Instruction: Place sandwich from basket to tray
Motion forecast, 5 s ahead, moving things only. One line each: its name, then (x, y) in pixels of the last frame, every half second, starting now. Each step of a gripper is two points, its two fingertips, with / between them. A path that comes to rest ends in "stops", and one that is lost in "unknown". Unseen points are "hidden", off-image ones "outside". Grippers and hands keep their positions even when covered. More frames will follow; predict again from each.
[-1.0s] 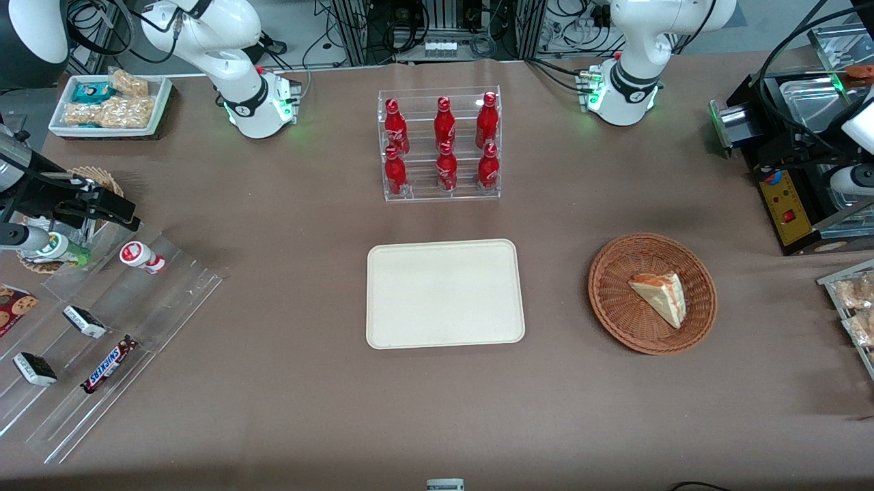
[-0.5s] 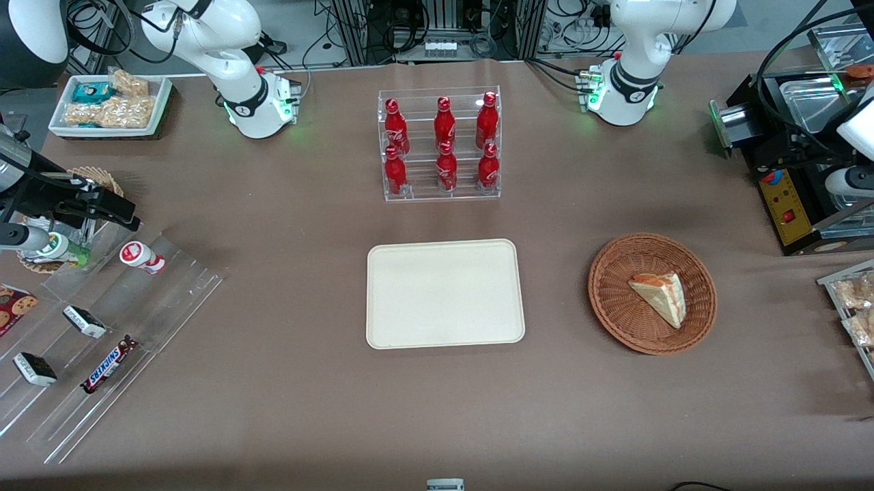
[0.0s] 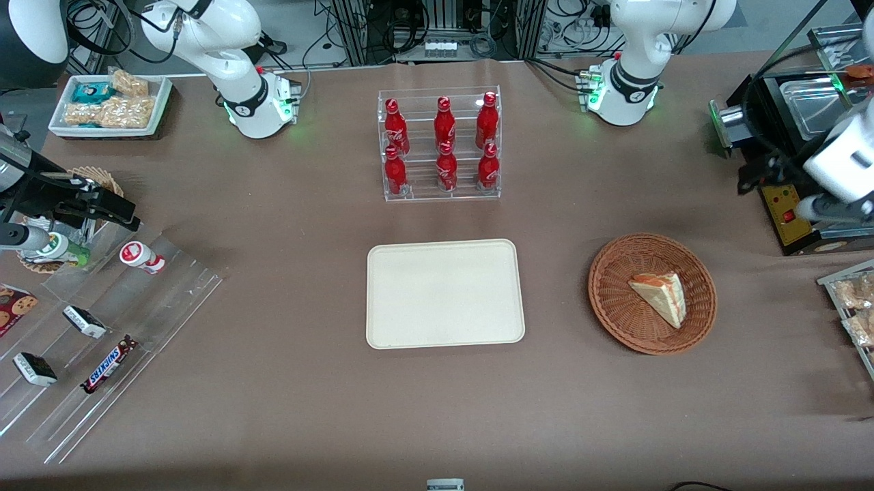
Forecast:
triangular sandwich: (661, 296) (661, 296) (661, 296) (660, 297) (658, 298) (621, 304) (515, 305) (447, 291) stops
gripper: (742, 189)/(799, 192) (689, 253)/(735, 253) (672, 279)/(707, 262) (662, 303)/(678, 272) (658, 300)/(667, 282) (624, 298)/(629, 292) (497, 285)/(502, 282) (441, 273)/(447, 272) (430, 284)/(452, 278) (449, 277)/(492, 264) (555, 280)/(602, 265)

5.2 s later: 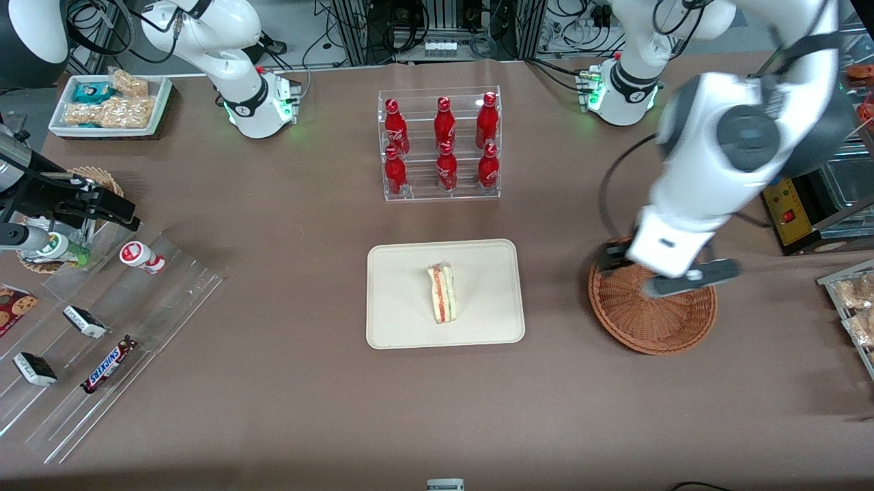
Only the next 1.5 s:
gripper: (601, 274)/(649, 262) (717, 220)/(771, 217) (749, 188)/(808, 186) (765, 195)/(826, 196)

